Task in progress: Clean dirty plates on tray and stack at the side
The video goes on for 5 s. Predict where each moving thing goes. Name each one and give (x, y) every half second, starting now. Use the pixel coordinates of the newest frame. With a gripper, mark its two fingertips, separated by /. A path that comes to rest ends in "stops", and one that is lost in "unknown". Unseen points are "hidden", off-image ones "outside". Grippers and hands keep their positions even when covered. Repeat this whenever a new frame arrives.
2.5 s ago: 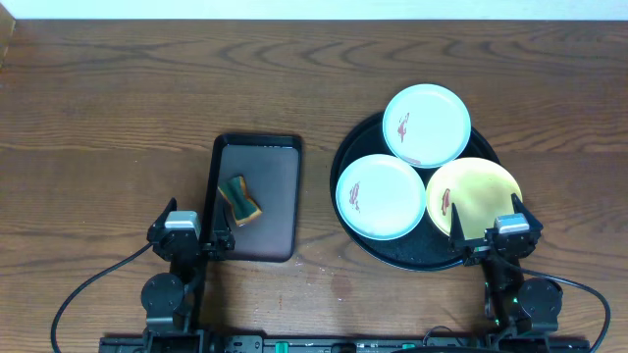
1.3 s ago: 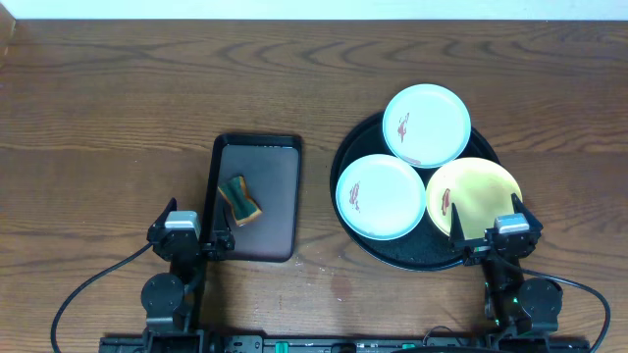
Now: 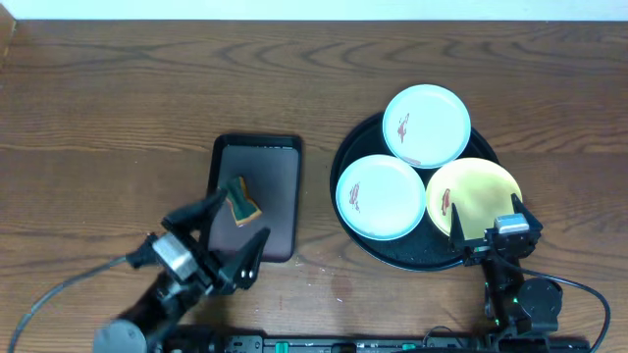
green and yellow sponge: (239, 200) (239, 200) (239, 200) (239, 200) (239, 200) (239, 200) (239, 200) (239, 202) (239, 203) (248, 203) (252, 205)
robot's left gripper: (224, 187)/(264, 223) (223, 176)/(260, 175) (191, 214)/(229, 193) (204, 218)/(246, 194) (223, 222)/(260, 201) (226, 222)/(261, 204) (228, 224)/(261, 205) (232, 223)/(252, 211) (242, 218)/(244, 216) (248, 227)/(276, 211) (249, 208)/(252, 206)

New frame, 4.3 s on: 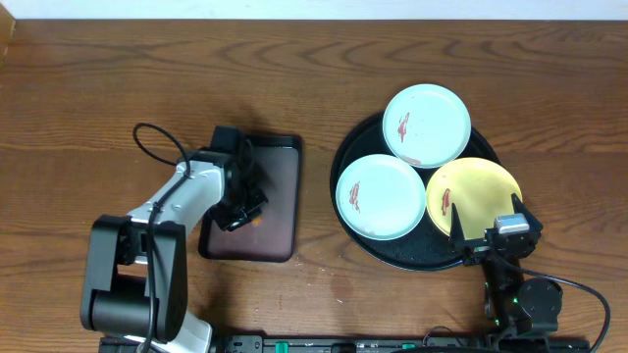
green and yellow sponge: (246, 202) (250, 204) (252, 206) (251, 206) (252, 207) (252, 209) (243, 188) (236, 163) (236, 161) (234, 140) (236, 137)
robot's left gripper: (251, 219)/(253, 217) (240, 214)/(266, 199) (239, 209)/(259, 198) (233, 194)/(248, 186) (221, 209)/(254, 191) (236, 219)/(257, 208) (245, 207)/(247, 206) (225, 164)/(227, 163) (233, 149)/(235, 148) (239, 163)/(241, 162) (231, 140)/(234, 140)

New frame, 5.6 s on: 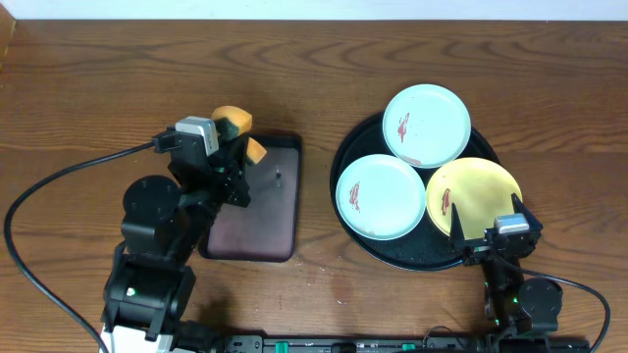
green and yellow sponge: (239, 134) (223, 134) (228, 144) (236, 153) (244, 153) (322, 177) (384, 196) hidden hidden hidden hidden
robot's left gripper: (240, 133)/(242, 133) (231, 129)/(234, 129) (234, 184)/(236, 184) (240, 190)/(242, 190) (214, 142)/(217, 141) (345, 183)/(347, 183) (390, 195)/(392, 195) (371, 199)/(373, 199) stops
robot's right gripper: (454, 205)/(510, 196) (454, 205)/(510, 196) (454, 205)/(510, 196) (454, 205)/(510, 196) (454, 205)/(510, 196) (454, 205)/(510, 196) (454, 205)/(510, 196) (446, 204)/(501, 191) (449, 204)/(503, 188) (440, 159)/(459, 153) (412, 177)/(428, 175)

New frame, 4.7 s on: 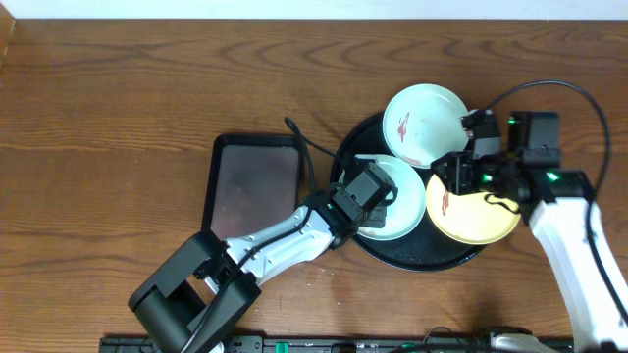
robot's left gripper: (369, 200)/(371, 200) (369, 200)/(371, 200) (369, 200)/(371, 200) (375, 195)/(381, 196) (372, 191)/(403, 194) (377, 185)/(394, 191) (374, 183)/(391, 189) (373, 176)/(391, 184) (372, 185)/(383, 191) (370, 193)/(372, 193) (349, 167)/(351, 168)
robot's right gripper: (433, 165)/(448, 163) (413, 180)/(428, 179) (406, 180)/(418, 178) (417, 182)/(417, 182) stops

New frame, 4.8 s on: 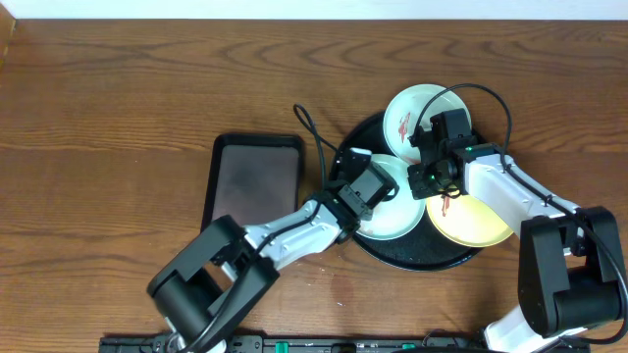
green and yellow sponge: hidden hidden hidden (373, 169) hidden hidden hidden (238, 190) stops
light blue plate: (381, 197) (381, 197) (381, 197) (381, 197) (381, 197) (377, 190) (373, 182) (397, 135) (412, 126) (465, 127) (507, 130)
robot's left gripper: (347, 185)/(349, 186) (362, 173)/(364, 173) (359, 187)/(361, 186) (359, 164)/(361, 164) (375, 190)/(378, 190) (339, 182)/(341, 182) (242, 171)/(245, 171) (229, 187)/(231, 186) (234, 190)/(236, 189) stops
robot's right gripper: (418, 183)/(418, 183) (418, 183)/(418, 183) (418, 183)/(418, 183) (418, 183)/(418, 183) (418, 183)/(418, 183) (418, 183)/(418, 183) (414, 161)/(414, 161) (445, 118)/(445, 118) (439, 104)/(439, 104) (480, 114)/(480, 114) (585, 141)/(585, 141)

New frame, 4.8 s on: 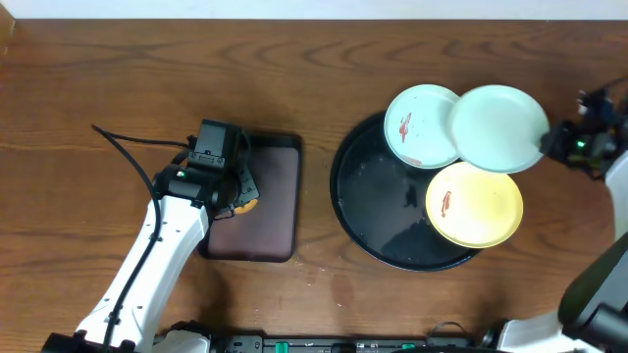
green and yellow sponge: (241, 191) (241, 191) (242, 191) (243, 189) (243, 189) (243, 189) (247, 188) (256, 183) (283, 170) (305, 160) (351, 155)
light blue plate: (498, 128) (522, 132) (542, 135) stops
light blue plate: (428, 126) (428, 126) (428, 126) (428, 126) (426, 127) (422, 129) (413, 133) (402, 140) (383, 162) (381, 180) (381, 180)
robot's left gripper: (235, 190)/(237, 189) (235, 190)/(237, 189) (235, 189)/(237, 188) (236, 187)/(238, 186) (235, 187)/(238, 186) (236, 186)/(238, 185) (236, 188)/(238, 187) (254, 182)/(256, 181) (256, 176)/(258, 176) (301, 160)/(303, 159) (348, 169)/(350, 169)
robot's right gripper: (549, 139)/(549, 139) (601, 148)/(601, 148) (571, 124)/(584, 142) (466, 102)/(489, 102) (462, 120)/(479, 119) (465, 126)/(465, 126) (452, 133)/(455, 133) (439, 131)/(439, 131) (421, 167)/(421, 167) stops

